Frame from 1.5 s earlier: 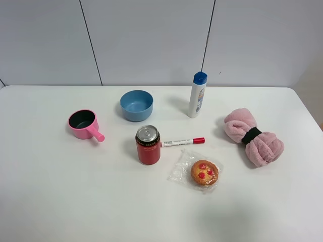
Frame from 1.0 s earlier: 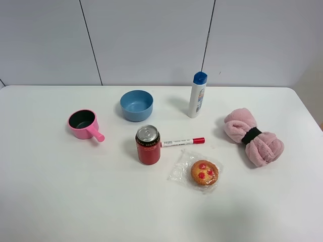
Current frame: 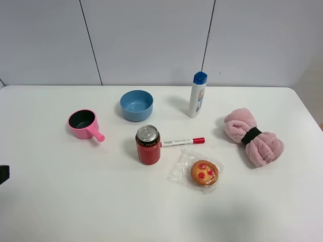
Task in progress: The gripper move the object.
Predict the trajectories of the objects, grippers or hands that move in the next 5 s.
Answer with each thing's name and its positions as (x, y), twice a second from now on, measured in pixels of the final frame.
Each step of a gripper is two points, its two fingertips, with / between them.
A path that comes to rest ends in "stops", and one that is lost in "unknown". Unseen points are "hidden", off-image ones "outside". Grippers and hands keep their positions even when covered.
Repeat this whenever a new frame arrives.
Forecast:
black robot gripper: (9, 176)/(9, 167) (56, 157)/(56, 149) (103, 138)/(103, 132) (142, 126)/(143, 120) (153, 140)/(154, 130) (162, 149)/(158, 135) (165, 152)/(159, 137) (166, 154)/(159, 138) (166, 154)/(160, 139) (166, 155)/(160, 140) (161, 154)/(160, 141)

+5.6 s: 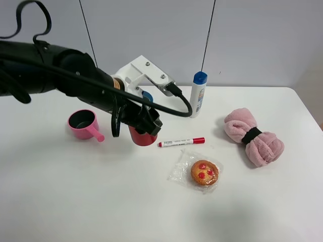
red soda can: (142, 126) (129, 106) (115, 86) (122, 83) (128, 80) (134, 85) (135, 94) (135, 95) stops
black robot gripper: (157, 132)/(160, 123) (144, 111)/(146, 101) (132, 90)/(132, 79) (137, 85)/(138, 74) (142, 79)/(144, 69) (147, 84)/(149, 74) (147, 93)/(150, 85) (148, 97)/(150, 88) (148, 98)/(148, 89) (149, 100)/(148, 90) (152, 96)/(150, 84)

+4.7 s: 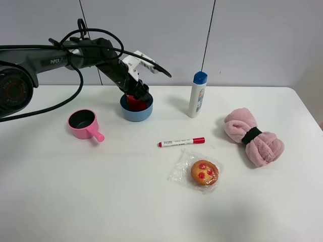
black robot gripper: (149, 100)/(148, 90) (153, 93)/(151, 81) (157, 86)/(155, 72) (157, 68)/(155, 51) (126, 55)/(124, 37) (95, 43)/(94, 24) (52, 57)/(50, 39) outside outside outside outside

